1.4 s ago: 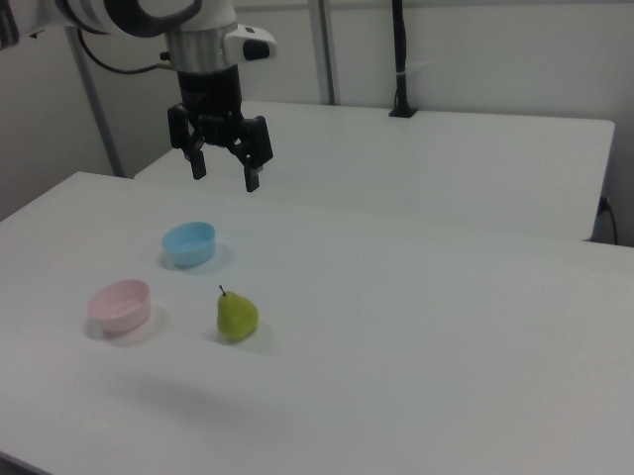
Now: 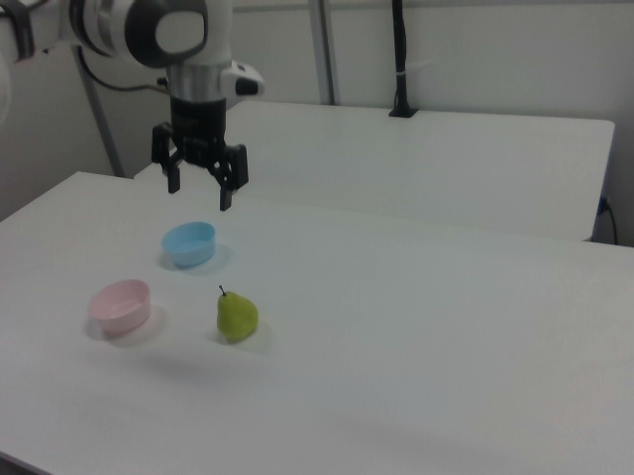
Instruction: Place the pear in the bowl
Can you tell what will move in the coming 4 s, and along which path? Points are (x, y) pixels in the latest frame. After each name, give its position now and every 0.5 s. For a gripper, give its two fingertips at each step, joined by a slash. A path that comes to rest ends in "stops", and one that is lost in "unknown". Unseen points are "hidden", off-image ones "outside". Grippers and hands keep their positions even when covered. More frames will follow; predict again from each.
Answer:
green pear: (237, 316) (235, 316) (233, 316) (227, 312) (220, 307) (173, 291) (127, 275) (114, 280) (118, 295)
gripper: (224, 208)/(178, 192) (222, 255)/(179, 242) (234, 307)/(192, 297) (241, 329)/(203, 321) (235, 324)/(206, 319) (204, 289)/(174, 285) (138, 274)/(108, 274) (124, 310)/(95, 311) (136, 273)/(95, 274)

